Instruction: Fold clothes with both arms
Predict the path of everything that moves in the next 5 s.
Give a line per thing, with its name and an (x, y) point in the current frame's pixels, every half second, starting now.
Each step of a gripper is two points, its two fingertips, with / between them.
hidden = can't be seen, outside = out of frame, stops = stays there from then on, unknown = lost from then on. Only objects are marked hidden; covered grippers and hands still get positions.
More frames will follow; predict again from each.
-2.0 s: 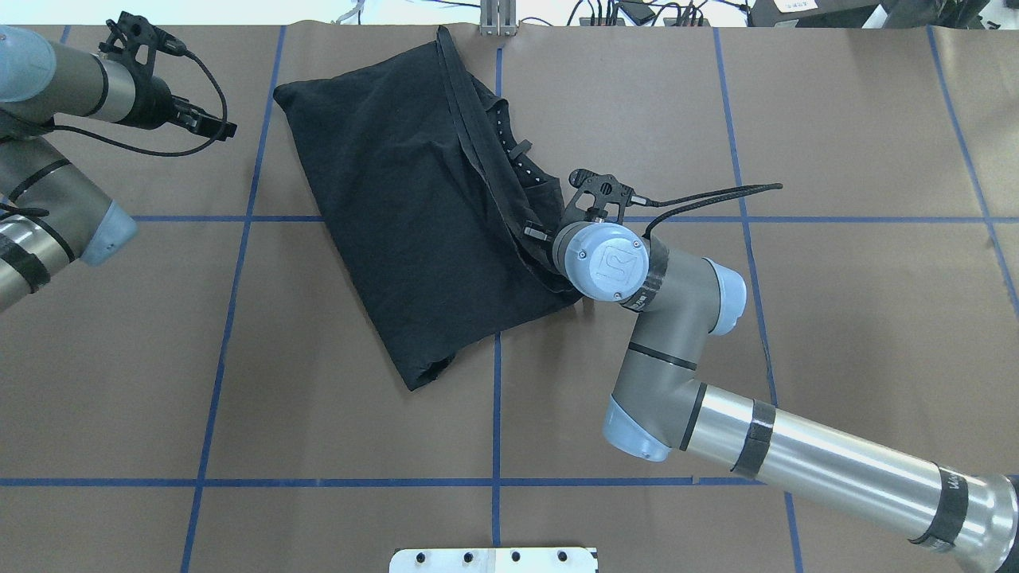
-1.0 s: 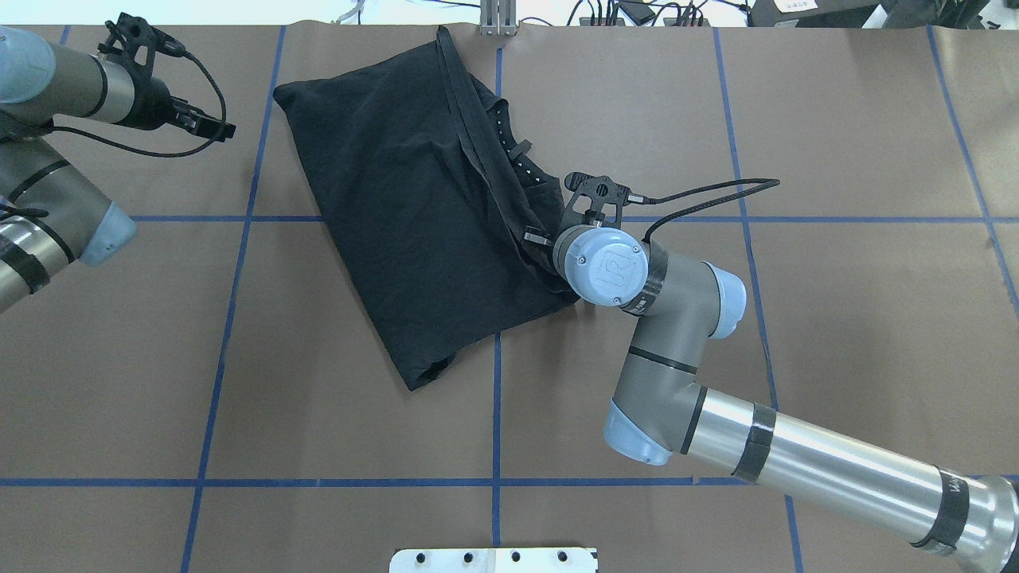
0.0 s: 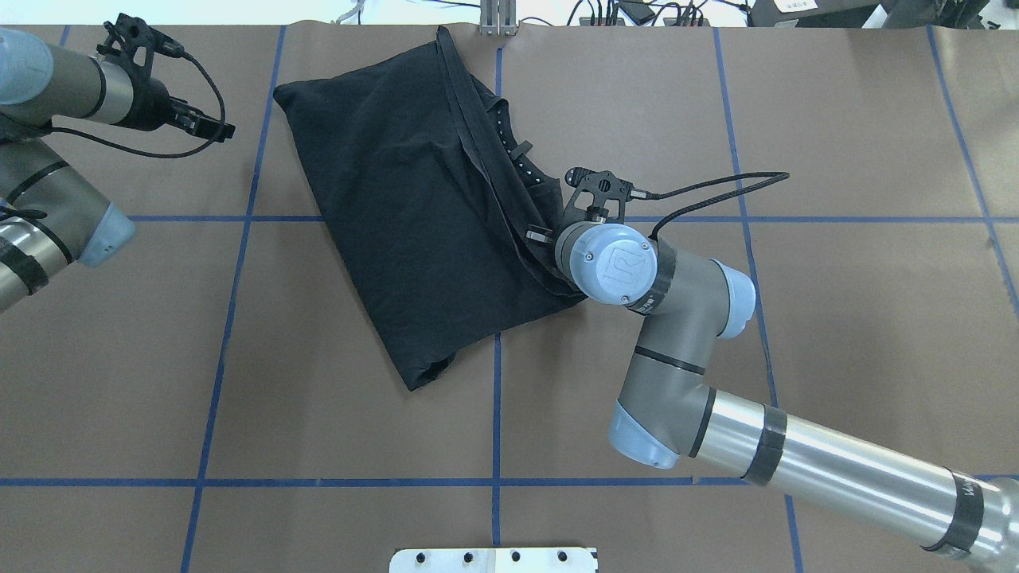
black garment: (428, 209) (443, 232) (454, 250) (460, 259) (460, 259) (460, 259) (460, 259) (470, 262) (477, 264) stops
robot's right gripper: (557, 242)/(558, 242) (561, 288)/(562, 288) (569, 326)/(571, 327) (532, 301)/(576, 307) (494, 291)/(552, 298) (511, 294)/(535, 296) (534, 295)/(534, 295) (587, 299)/(587, 299) (604, 296)/(606, 296) (555, 297)/(607, 300) (541, 352)/(603, 360)

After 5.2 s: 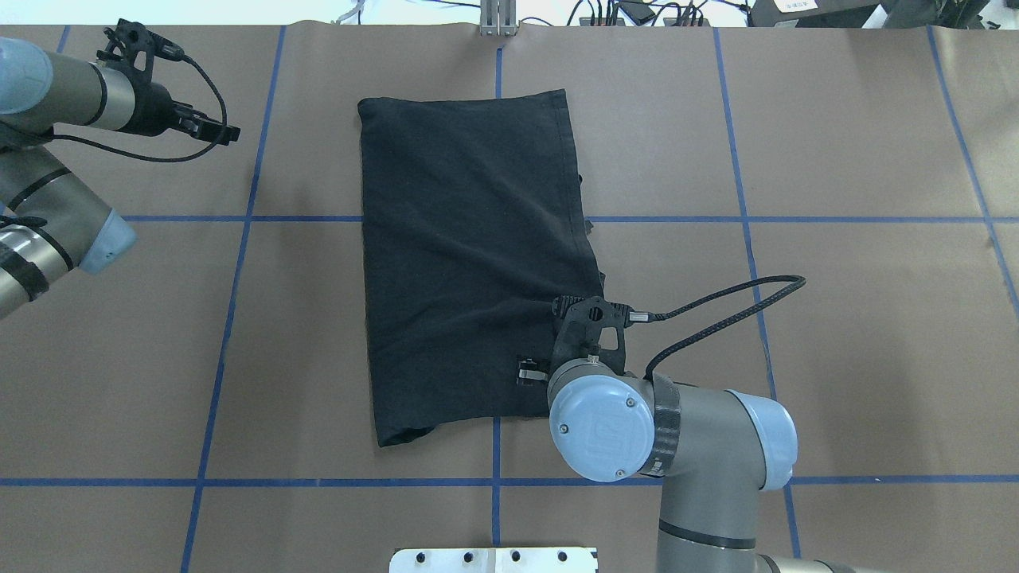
robot's left gripper: (194, 113)/(238, 135) (194, 114)/(237, 136) (195, 113)/(238, 135) (195, 112)/(239, 133) (200, 110)/(244, 130) (231, 140)/(275, 150) (306, 273)/(354, 271) (359, 381)/(408, 367) (381, 425)/(419, 408) (397, 448)/(429, 432) (401, 442)/(425, 428)
robot's right gripper: (540, 364)/(599, 372) (569, 376)/(582, 377) (584, 371)/(584, 371) (634, 376)/(634, 376) (632, 374)/(642, 375) (596, 326)/(651, 331) (609, 330)/(671, 334) (632, 322)/(694, 325) stops

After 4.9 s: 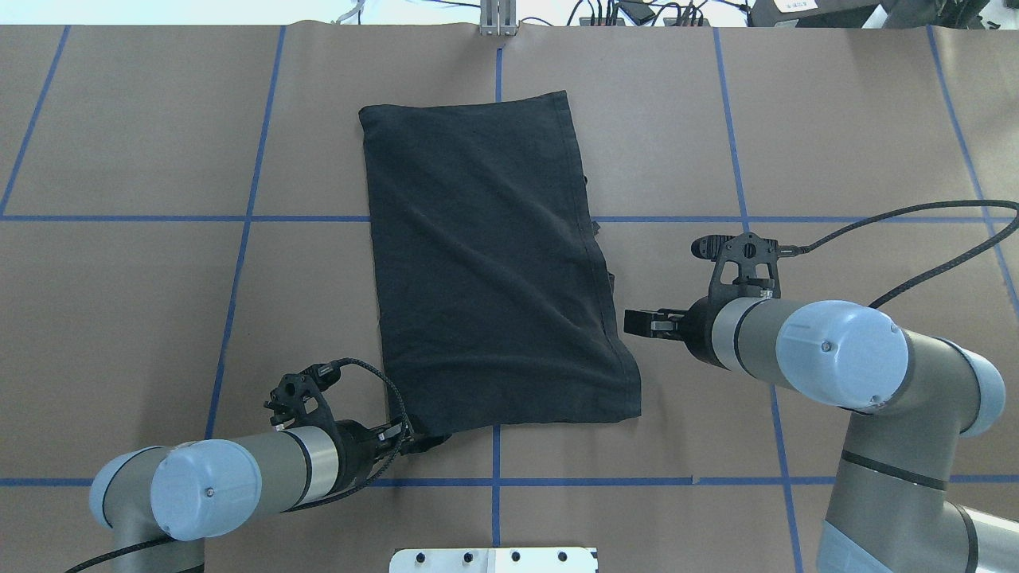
robot's left gripper: (401, 443)/(426, 429) (399, 440)/(422, 428) (402, 439)/(417, 431) (405, 430)/(405, 430) stops
robot's right gripper: (634, 319)/(696, 322) (634, 319)/(696, 322) (634, 319)/(696, 322) (627, 317)/(688, 325) (578, 330)/(634, 353) (565, 349)/(614, 380) (552, 350)/(599, 382) (555, 358)/(601, 388) (560, 361)/(593, 382) (567, 363)/(574, 367) (566, 350)/(568, 351)

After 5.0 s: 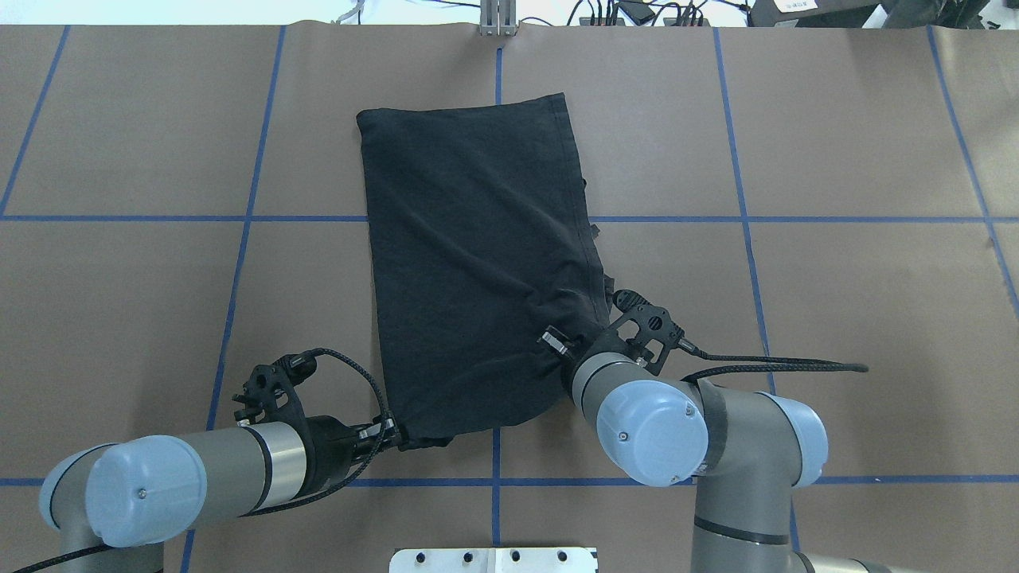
black garment: (482, 269) (497, 329) (500, 352) (503, 310) (502, 290) (503, 280) (503, 272) (506, 265) (506, 259) stops
robot's left gripper: (406, 433)/(406, 432) (386, 447)/(386, 447) (375, 460)/(376, 460) (398, 380)/(398, 380) (391, 283)/(391, 283) (388, 213)/(388, 213) (398, 198)/(398, 198) (394, 192)/(394, 192) (384, 181)/(402, 179) (330, 159)/(384, 161) (315, 160)/(371, 166)
robot's right gripper: (566, 351)/(568, 352) (567, 430)/(570, 432) (571, 440)/(574, 441) (574, 356)/(576, 358) (574, 301)/(577, 303) (586, 269)/(588, 271) (564, 229)/(567, 231) (558, 203)/(560, 205) (554, 176)/(568, 185) (534, 148)/(585, 175) (501, 224)/(556, 244)

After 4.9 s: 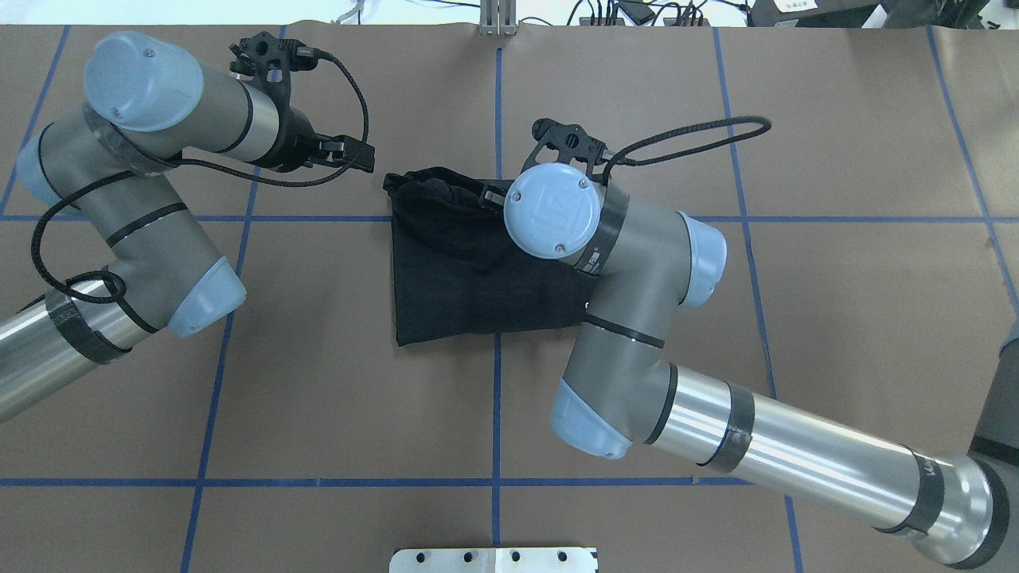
robot's left gripper: (315, 160)/(371, 165) (314, 160)/(369, 165) (313, 158)/(369, 163) (313, 154)/(369, 159) (293, 154)/(351, 161) (171, 133)/(235, 158) outside/(41, 132) outside outside outside outside
robot's right gripper: (504, 209)/(560, 232) (517, 248)/(543, 258) (536, 212)/(536, 212) (551, 128)/(551, 128) (574, 115)/(583, 119) (684, 139)/(742, 145) (920, 182)/(990, 166) outside outside outside outside

